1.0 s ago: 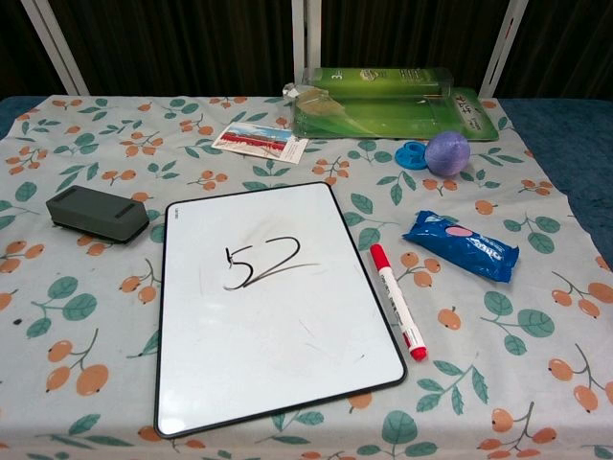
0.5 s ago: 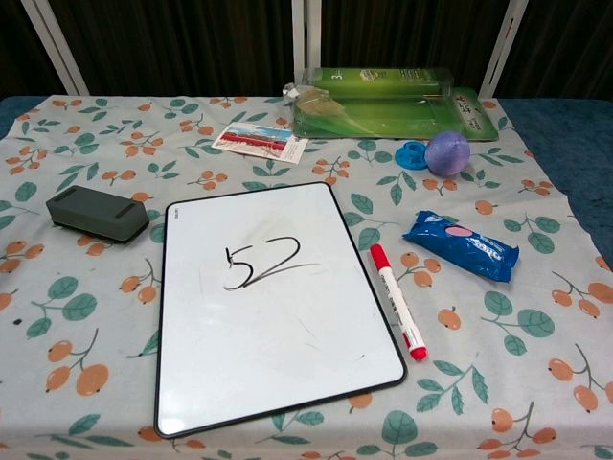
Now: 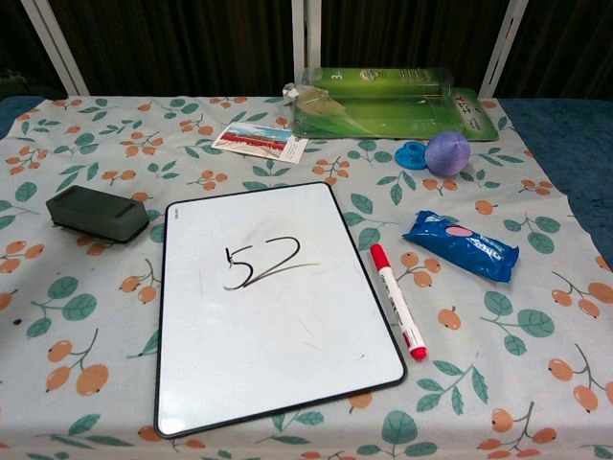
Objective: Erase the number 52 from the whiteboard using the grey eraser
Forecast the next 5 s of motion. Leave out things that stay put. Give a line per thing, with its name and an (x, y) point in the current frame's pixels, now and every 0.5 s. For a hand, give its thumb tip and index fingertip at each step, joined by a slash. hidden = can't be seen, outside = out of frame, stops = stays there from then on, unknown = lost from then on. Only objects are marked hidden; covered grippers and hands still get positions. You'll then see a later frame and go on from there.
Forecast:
grey eraser: (98, 215) (98, 215) (97, 215) (95, 218) (97, 216) (110, 184) (194, 211) (246, 266) (249, 261) (239, 227) (258, 239)
silver robot hand: outside (55, 226)/(124, 170) (74, 230)/(120, 199) (81, 228)/(117, 202) (84, 225)/(115, 201) (100, 196)/(126, 170) (180, 224)/(217, 194) (232, 281)/(274, 250) (237, 278)/(276, 247) (229, 243)/(261, 212) (248, 255)/(283, 223)

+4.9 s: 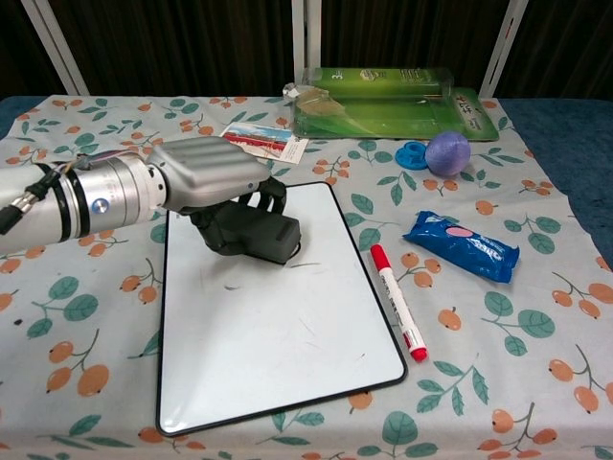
grey eraser: (252, 232) (285, 267) (304, 272) (292, 234) (264, 203) (230, 222) (221, 270) (206, 263) (191, 220) (87, 195) (42, 194)
silver robot hand: (242, 248)/(276, 217) (273, 284)/(311, 251) (291, 289)/(329, 256) (282, 250)/(314, 219) (256, 219)/(284, 188) (221, 240)/(253, 207) (210, 291)/(248, 254) (197, 284)/(233, 248) (182, 238)/(214, 204) (74, 213)/(105, 178) outside

